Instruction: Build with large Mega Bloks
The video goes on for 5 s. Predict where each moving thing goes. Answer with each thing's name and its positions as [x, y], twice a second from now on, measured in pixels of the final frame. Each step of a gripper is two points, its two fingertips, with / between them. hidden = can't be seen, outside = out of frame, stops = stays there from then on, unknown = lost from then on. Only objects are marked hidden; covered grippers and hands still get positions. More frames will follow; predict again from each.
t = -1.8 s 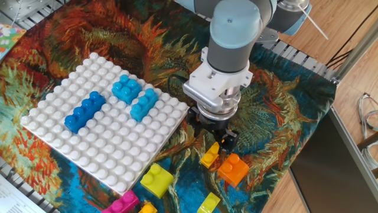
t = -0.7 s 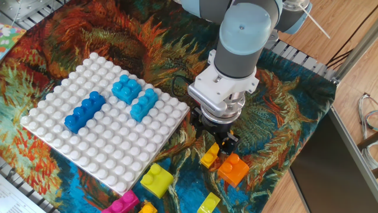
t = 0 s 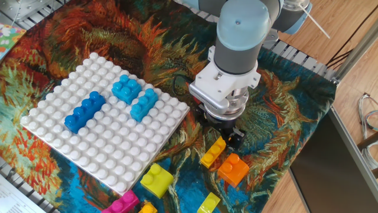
long yellow block: [216, 149] [216, 149] [216, 149] [216, 149] [215, 146] [217, 143] [208, 136] [202, 132] [194, 127] [178, 116] [175, 115]
gripper: [227, 149]/[207, 133] [228, 150]/[208, 135] [226, 153]/[206, 138] [220, 151]/[208, 143] [217, 146]/[216, 146] [218, 143]/[218, 143] [213, 140]/[213, 140] [202, 128]/[201, 128] [193, 124]/[193, 124] [178, 114]/[177, 114] [175, 115]/[175, 115]

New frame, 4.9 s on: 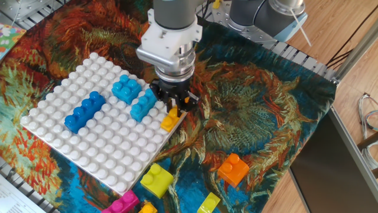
gripper: [176, 113]/[175, 113] [174, 116]/[173, 116] [173, 115]/[173, 115] [173, 115]/[173, 115] [173, 115]/[173, 115] [173, 117]/[173, 117] [180, 119]/[163, 113] [178, 118]/[167, 115] [174, 114]/[173, 114] [174, 115]/[173, 115] [173, 118]/[172, 118]

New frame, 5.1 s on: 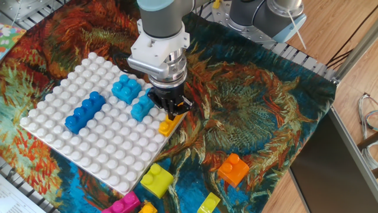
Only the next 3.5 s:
gripper: [173, 118]/[173, 118] [174, 116]/[173, 116] [175, 112]/[175, 111] [179, 110]/[178, 110] [179, 112]/[179, 112] [180, 113]/[179, 113] [180, 111]/[179, 110] [181, 107]/[181, 107]

